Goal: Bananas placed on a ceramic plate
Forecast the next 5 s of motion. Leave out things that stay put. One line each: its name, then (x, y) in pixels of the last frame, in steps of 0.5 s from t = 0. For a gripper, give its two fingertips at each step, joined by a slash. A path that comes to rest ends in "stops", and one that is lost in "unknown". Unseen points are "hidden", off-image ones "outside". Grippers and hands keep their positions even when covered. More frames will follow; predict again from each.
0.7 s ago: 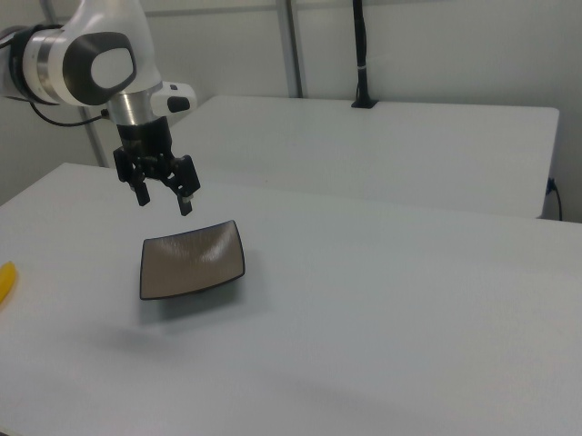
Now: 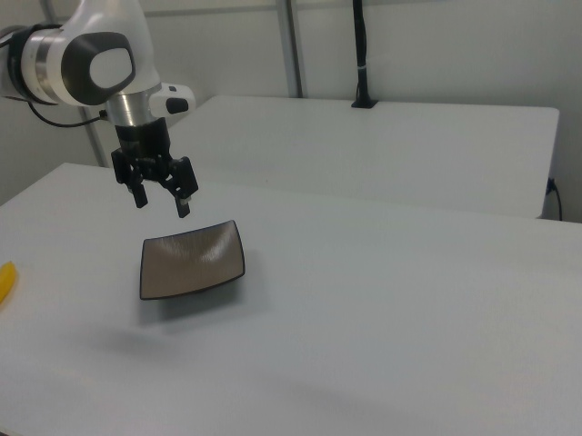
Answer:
yellow banana: (2, 289) (2, 289) (2, 289) (2, 289) (2, 289) (2, 289) (2, 289) (1, 288) (1, 286) (10, 269) (22, 248)
gripper: (183, 214)/(145, 205) (174, 219)/(135, 211) (148, 229)/(108, 223) (101, 235)/(64, 229) (70, 242)/(34, 233) (34, 254)/outside (2, 272)/outside outside outside outside (13, 254)/(2, 250)

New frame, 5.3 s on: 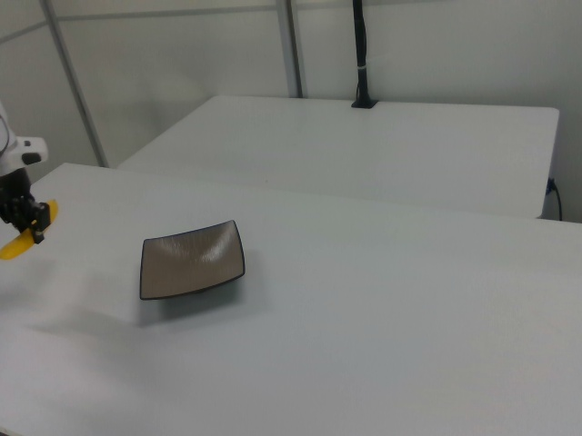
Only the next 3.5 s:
yellow banana: (28, 236) (76, 235) (123, 246) (171, 257) (196, 264) (196, 266) (186, 271) (181, 273)
gripper: (37, 241)/(26, 238) (89, 236)/(77, 235) (148, 233)/(136, 233) (173, 240)/(160, 240) (186, 237)/(152, 236) (176, 224)/(140, 223) (175, 205)/(139, 198) (186, 208)/(150, 199)

